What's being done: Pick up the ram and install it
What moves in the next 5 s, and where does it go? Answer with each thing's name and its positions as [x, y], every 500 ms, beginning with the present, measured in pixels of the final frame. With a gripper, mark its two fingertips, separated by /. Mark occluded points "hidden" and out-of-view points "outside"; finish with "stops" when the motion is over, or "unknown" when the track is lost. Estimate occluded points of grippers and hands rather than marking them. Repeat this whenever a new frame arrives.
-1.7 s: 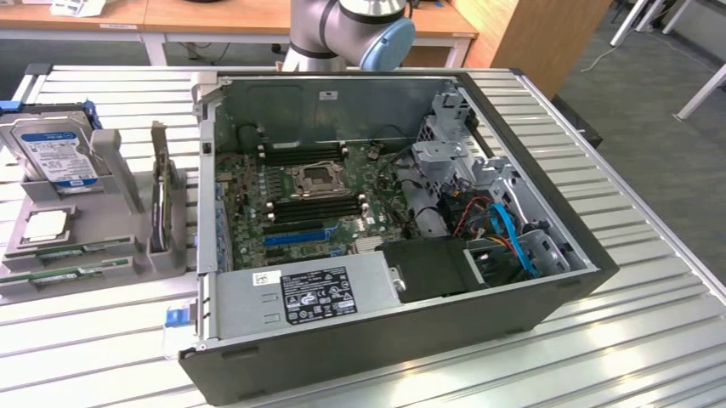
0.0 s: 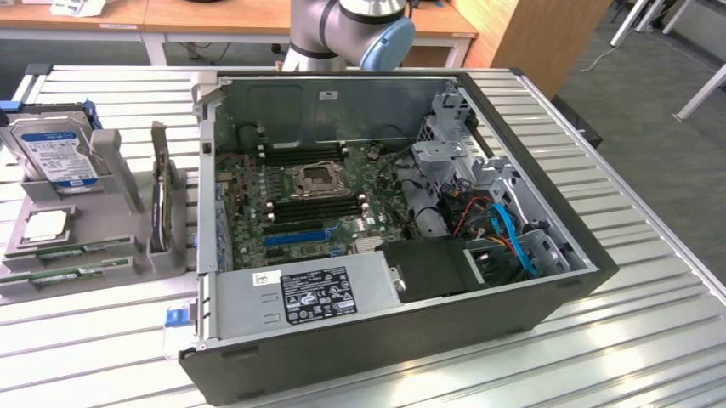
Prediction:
black robot gripper: outside [2, 152]/[1, 158] [3, 153]/[2, 159] [4, 155]/[3, 161] [6, 159]/[3, 164] [8, 162]/[6, 168] [11, 165]/[8, 172] [13, 170]/[11, 177] [16, 175]/[14, 181] [19, 179]/[16, 185] [22, 182]/[19, 189]

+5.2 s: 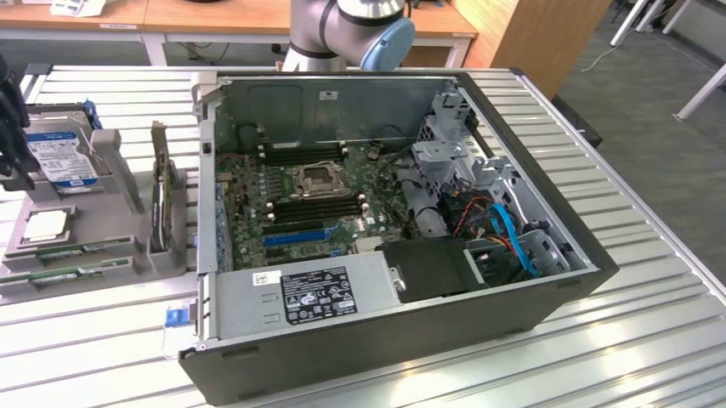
black robot gripper: [23, 184]/[20, 190] [25, 187]/[23, 194] [27, 190]/[25, 197] [29, 193]/[27, 200] [31, 196]/[29, 203] [33, 198]/[31, 205] [34, 201]/[32, 208] [36, 203]/[34, 210] [37, 205]/[35, 212] stops

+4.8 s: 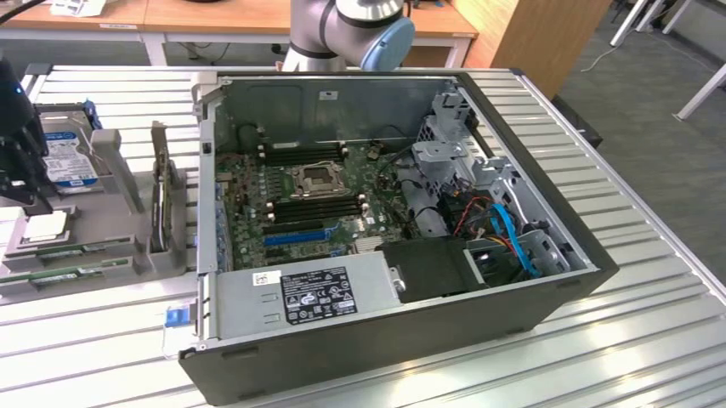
black robot gripper: [40, 209]/[37, 215] [41, 210]/[39, 217] [42, 211]/[40, 218] [43, 213]/[41, 220] [44, 214]/[42, 221] [44, 217]/[41, 224] [42, 221]/[40, 228] [39, 228]/[36, 235] [36, 234]/[34, 241] [34, 240]/[31, 247] [31, 245]/[29, 252]

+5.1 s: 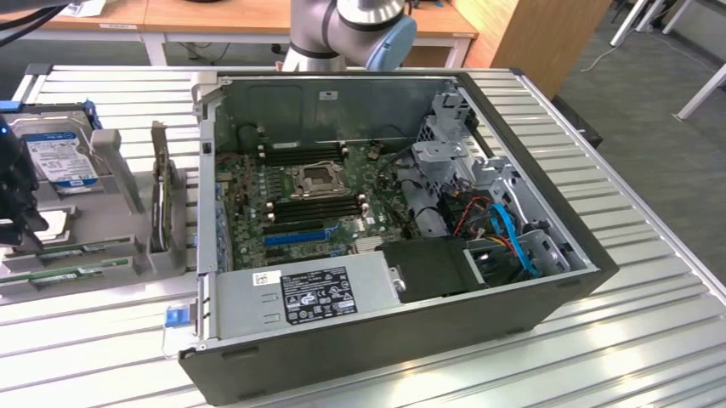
black robot gripper: [31, 246]/[28, 253] [30, 247]/[28, 254] [29, 248]/[27, 255] [31, 250]/[29, 257] [33, 253]/[31, 260] [36, 258]/[34, 265] [37, 259]/[34, 266] stops

